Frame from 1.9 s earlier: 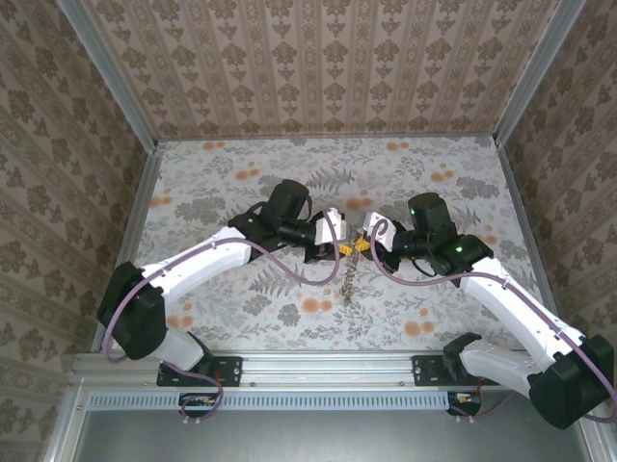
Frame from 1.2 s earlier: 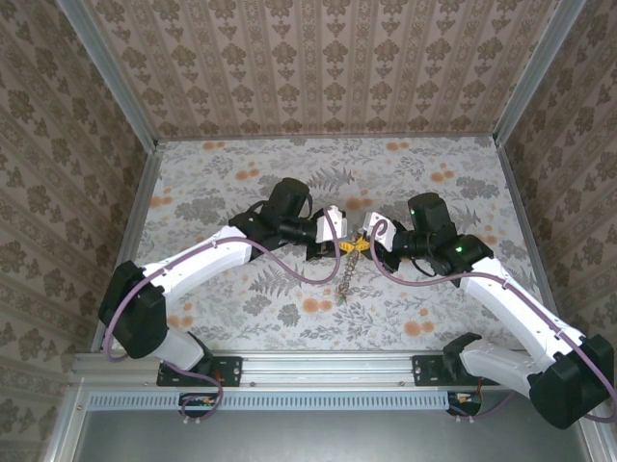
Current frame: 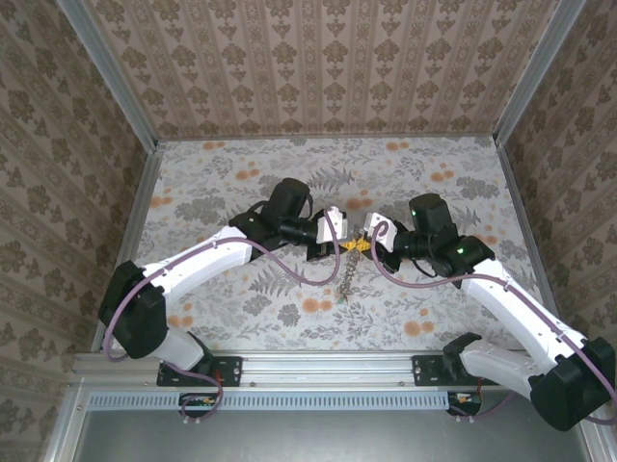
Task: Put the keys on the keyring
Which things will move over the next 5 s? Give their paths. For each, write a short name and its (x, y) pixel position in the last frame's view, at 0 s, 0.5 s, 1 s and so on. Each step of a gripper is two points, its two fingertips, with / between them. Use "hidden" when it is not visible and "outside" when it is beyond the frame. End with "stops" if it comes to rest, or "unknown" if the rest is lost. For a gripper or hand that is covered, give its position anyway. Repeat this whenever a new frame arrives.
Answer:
robot's left gripper: (353, 245)/(353, 245) (352, 246)/(352, 246) (353, 241)/(353, 241) (351, 236)/(351, 244) (352, 241)/(351, 250) (354, 246)/(354, 247) (352, 244)/(352, 244) (351, 236)/(351, 236) (351, 232)/(351, 243) (354, 240)/(353, 249) (355, 245)/(355, 245)

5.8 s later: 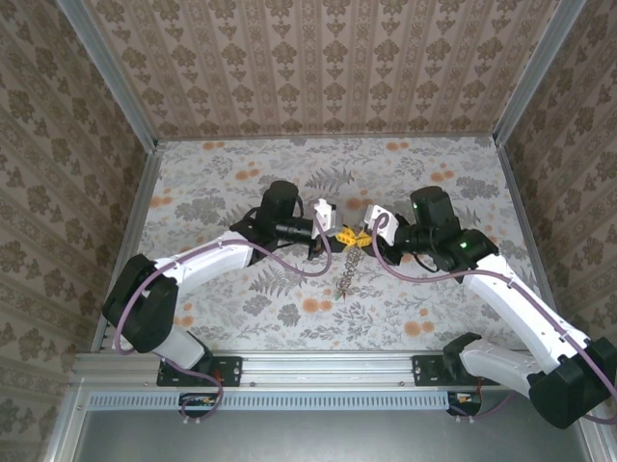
large metal keyring with tagged keys: (351, 262) (354, 260) (349, 259) (346, 256) (347, 259) (349, 261) (354, 249) stops
robot's left gripper: (356, 242)/(356, 242) (355, 236)/(355, 241) (357, 234)/(356, 243) (354, 237)/(353, 244) (355, 238)/(354, 243) (355, 239)/(355, 239) (356, 231)/(356, 231) stops
robot's right gripper: (358, 242)/(360, 237) (359, 238)/(359, 237) (358, 242)/(358, 242) (358, 243)/(359, 242) (358, 243)/(359, 242) (360, 241)/(362, 237) (359, 240)/(361, 235) (363, 240)/(370, 228) (362, 233)/(366, 226) (363, 227)/(364, 226) (362, 227)/(362, 226)

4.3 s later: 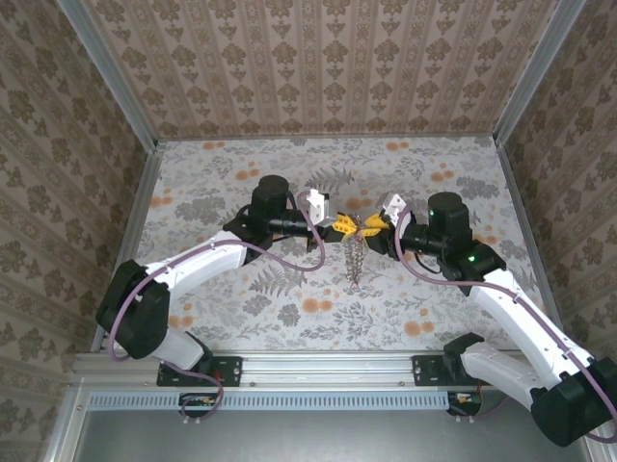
large metal keyring with tagged keys: (355, 251) (354, 250) (349, 247) (350, 247) (349, 252) (340, 258) (312, 269) (324, 277) (336, 286) (340, 290) (339, 290)
key with red tag: (360, 237) (357, 238) (355, 236) (357, 233) (347, 241) (328, 257) (322, 291) (341, 289) (361, 287) (368, 286) (368, 286)
robot's left gripper: (355, 230)/(355, 230) (354, 227)/(354, 227) (354, 224)/(354, 224) (354, 223)/(354, 223) (354, 223)/(354, 223) (338, 236)/(338, 236) (313, 247)/(313, 247) (345, 265)/(345, 265) (366, 275)/(365, 278) (353, 248)/(354, 262) (257, 205)/(285, 229)
robot's right gripper: (361, 231)/(366, 223) (363, 227)/(363, 227) (360, 225)/(360, 225) (359, 221)/(361, 221) (366, 217)/(372, 216) (384, 213)/(395, 210) (383, 220)/(394, 217) (387, 221)/(399, 218) (403, 226)/(417, 227) (420, 221)/(444, 222) (413, 226)/(442, 223)

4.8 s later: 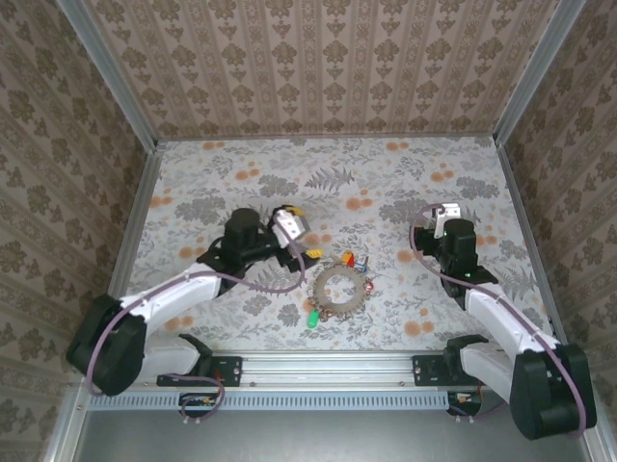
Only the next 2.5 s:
robot's left gripper: (304, 217)/(321, 249) (193, 210)/(230, 217) (182, 228)/(217, 230) (199, 225)/(230, 230) (190, 215)/(223, 217) (189, 216)/(222, 217)
robot's right gripper: (418, 226)/(448, 224) (409, 221)/(435, 218) (409, 215)/(442, 213) stops

